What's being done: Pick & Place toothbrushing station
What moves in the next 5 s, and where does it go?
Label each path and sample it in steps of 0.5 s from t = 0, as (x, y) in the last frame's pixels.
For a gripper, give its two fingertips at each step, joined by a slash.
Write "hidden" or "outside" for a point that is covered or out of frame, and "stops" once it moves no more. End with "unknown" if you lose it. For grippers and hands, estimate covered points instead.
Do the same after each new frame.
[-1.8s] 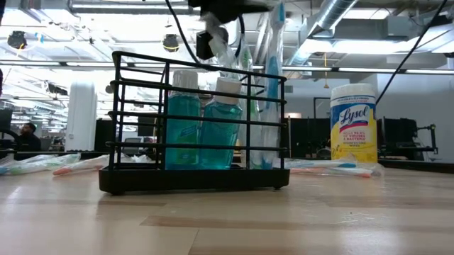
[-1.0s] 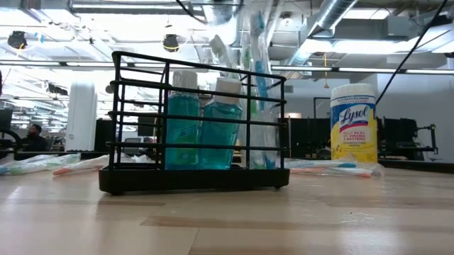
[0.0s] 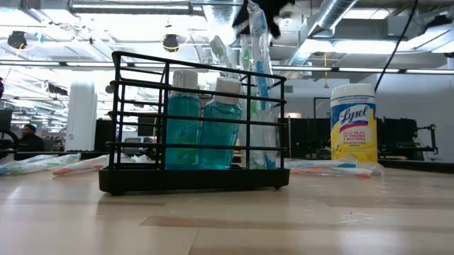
wrapped blue toothbrush: (302, 164) (302, 164) (302, 164) (302, 164) (301, 164) (297, 163) (274, 150) (234, 79) (234, 34) (231, 20) (226, 12)
robot's left gripper: outside (180, 2)/outside (178, 32)/(182, 18) (177, 34)/(182, 20) (177, 34)/(182, 20) (177, 34)/(182, 20) (177, 34)/(182, 20) (177, 35)/(181, 21) (181, 40)/(186, 27) (197, 54)/(202, 43) (198, 58)/(204, 47)
robot's right gripper: (232, 28)/(237, 36) (239, 102)/(247, 108) (249, 146)/(258, 152) (243, 148)/(252, 154) (246, 153)/(255, 159) (246, 158)/(253, 162) (228, 146)/(228, 146) (210, 60)/(210, 60) outside outside outside

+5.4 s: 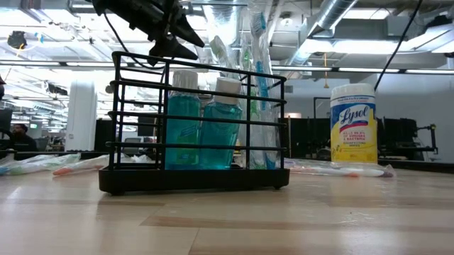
wrapped blue toothbrush: (221, 6) (215, 5) (218, 7) (229, 12) (241, 17) (240, 29) (240, 57) (247, 73) (255, 84) (258, 91) (253, 90)
robot's right gripper: outside outside outside outside outside outside outside outside outside (256, 26)/(256, 26) (246, 4)/(250, 21)

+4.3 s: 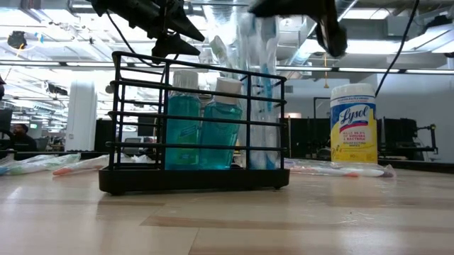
wrapped blue toothbrush: (260, 91) (255, 90) stops
robot's left gripper: (200, 53)/(204, 41) (200, 53)/(204, 41) (199, 55)/(205, 40) (200, 54)/(205, 39) (192, 66)/(199, 54) (194, 63)/(204, 52) (180, 77)/(189, 69) (169, 89)/(177, 81) stops
robot's right gripper: (250, 17)/(250, 17) (255, 26)/(255, 27) outside outside outside/(276, 5) (269, 10)/(278, 21) (230, 26)/(237, 37) (233, 36)/(241, 44) (241, 44)/(247, 51) (245, 46)/(251, 54) (243, 43)/(248, 52)

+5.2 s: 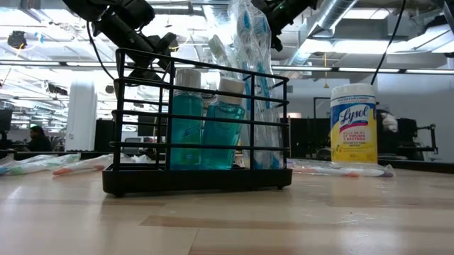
robot's left gripper: (170, 88)/(180, 79) (170, 88)/(180, 79) (170, 87)/(180, 79) (171, 87)/(180, 79) (171, 87)/(180, 79) (171, 87)/(180, 79) (171, 87)/(180, 79) (172, 87)/(181, 78) (123, 113)/(137, 107) (96, 131)/(116, 127) (81, 143)/(104, 140)
robot's right gripper: (243, 43)/(248, 52) (242, 43)/(248, 52) (242, 41)/(247, 50) (241, 39)/(246, 49) (240, 37)/(244, 47) stops

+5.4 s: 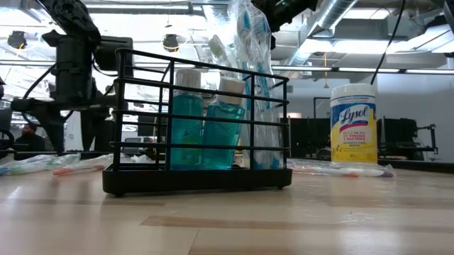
wrapped green toothbrush: (47, 164) (78, 145) (109, 127) (146, 101) (194, 58) hidden hidden (250, 6) (262, 39) (254, 62) (248, 74)
robot's left gripper: (62, 152)/(87, 151) (74, 164)/(88, 163) (115, 152)/(116, 151) (171, 76)/(172, 75) (211, 17)/(211, 17) outside outside outside outside outside outside
robot's right gripper: (241, 34)/(243, 44) (241, 33)/(243, 44) (241, 33)/(243, 44) (241, 33)/(243, 44) (242, 34)/(244, 45) (247, 41)/(250, 51) (246, 41)/(250, 51) (243, 38)/(246, 48) (244, 39)/(246, 49) stops

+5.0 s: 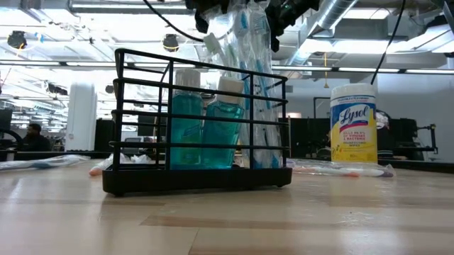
wrapped green toothbrush: (248, 74) (238, 92) (236, 96) (235, 100) (236, 101) stops
robot's left gripper: outside (252, 30)/(252, 30) (257, 46)/(257, 45) (258, 44)/(259, 41) (258, 49)/(264, 29) (273, 12)/outside (223, 5)/outside (172, 32)/(177, 28) (166, 46)/(171, 42) (172, 57)/(178, 53) (171, 55)/(179, 50)
robot's right gripper: (247, 41)/(248, 50) (244, 38)/(246, 48) (240, 34)/(242, 44) (240, 34)/(242, 44) (240, 34)/(242, 44) (240, 33)/(241, 43) (230, 20)/(232, 31) (222, 34)/(227, 45) (227, 54)/(234, 64) (213, 61)/(220, 72) (215, 54)/(220, 63)

